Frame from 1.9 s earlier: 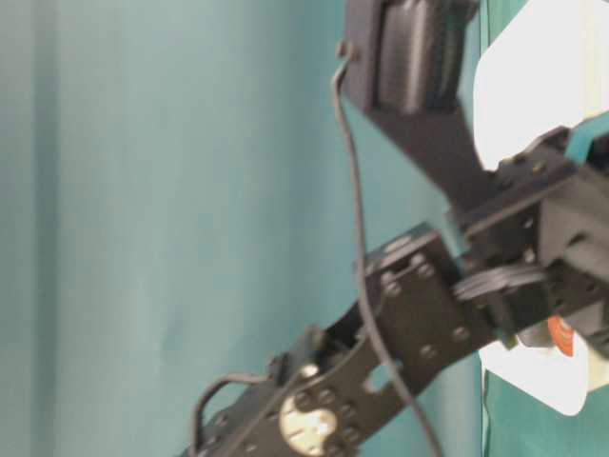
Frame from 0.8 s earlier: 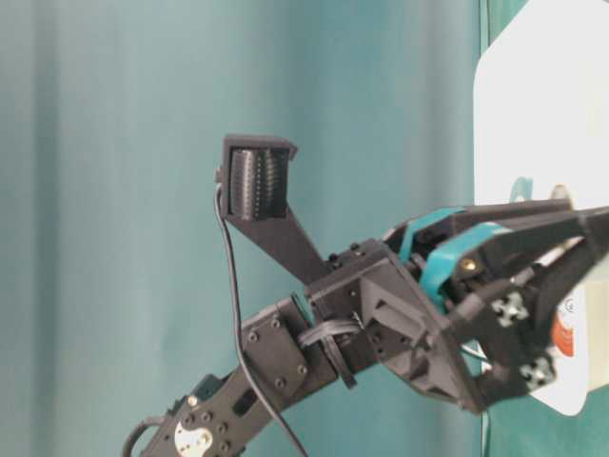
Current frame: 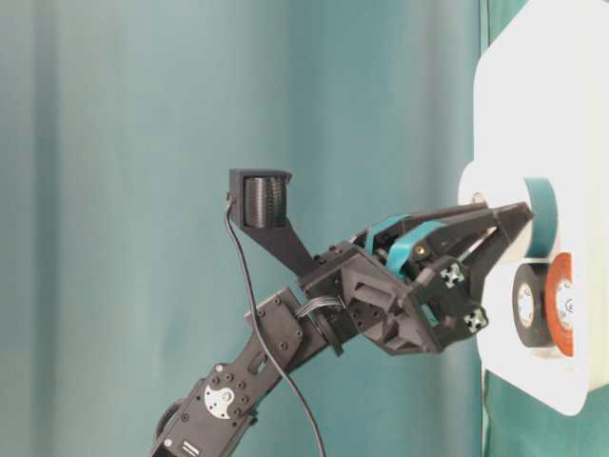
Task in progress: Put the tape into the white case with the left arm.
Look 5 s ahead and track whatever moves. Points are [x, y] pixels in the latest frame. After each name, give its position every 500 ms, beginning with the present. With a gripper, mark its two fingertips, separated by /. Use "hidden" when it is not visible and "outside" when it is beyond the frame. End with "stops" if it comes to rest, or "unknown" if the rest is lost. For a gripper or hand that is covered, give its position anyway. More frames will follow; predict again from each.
white tape roll: [495, 211] [506, 209] [562, 194] [564, 194] stops
robot's left gripper: [497, 202]/[514, 205] [507, 199]/[528, 202] [499, 205]/[557, 215] [467, 274]/[525, 308] [461, 422]/outside outside outside outside outside outside outside

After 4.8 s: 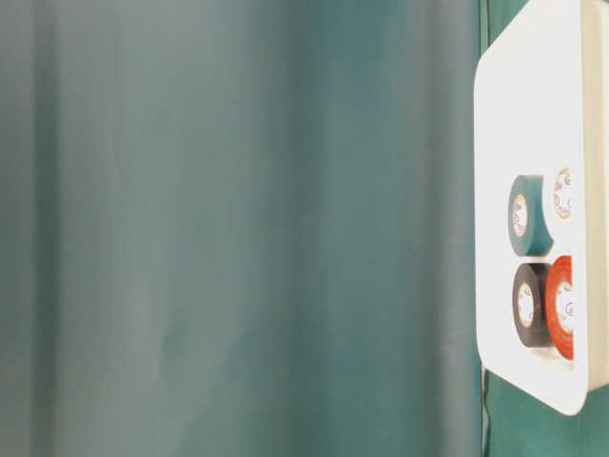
blue tape roll: hidden hidden hidden hidden hidden hidden hidden hidden [543, 426] [515, 293] [488, 160]
robot's left gripper: outside outside outside outside outside outside outside outside [522, 402]/[538, 417] [468, 222]/[479, 219] [456, 131]/[465, 123]

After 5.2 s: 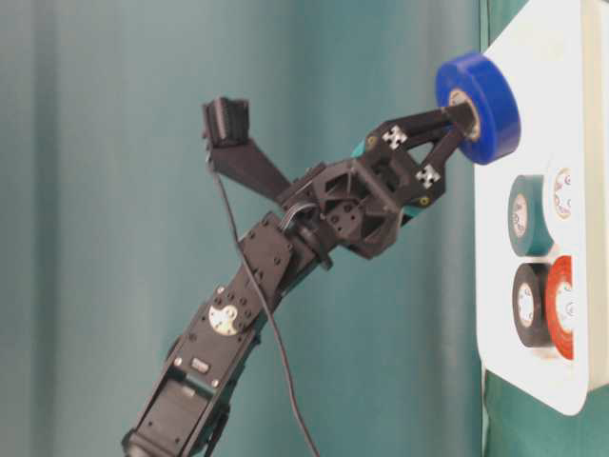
blue tape roll: [478, 109] [491, 104] [545, 94] [546, 106] stops
robot's left gripper: [458, 114]/[467, 104] [467, 113]/[479, 101] [462, 129]/[495, 97] [429, 210]/[459, 194] [431, 330]/[464, 344] [428, 450]/outside outside outside outside outside outside

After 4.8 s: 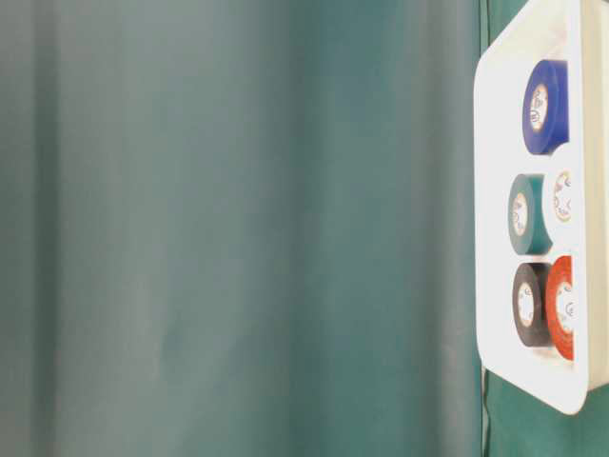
yellow tape roll: hidden hidden hidden hidden hidden [571, 455] [550, 373] [514, 229] [499, 131] [506, 112] [536, 81]
robot's left gripper: outside outside outside outside outside outside [511, 366]/[525, 376] [476, 222]/[488, 222] [463, 132]/[474, 128] [470, 109]/[482, 104] [459, 118]/[502, 101]

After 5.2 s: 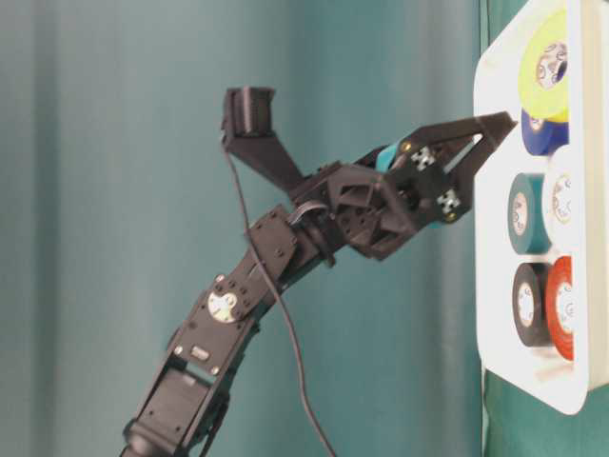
robot's left gripper: [458, 129]/[501, 112] [438, 206]/[482, 208] [439, 314]/[484, 342] [460, 406]/[500, 445] [457, 432]/outside [432, 455]/outside outside outside outside outside outside

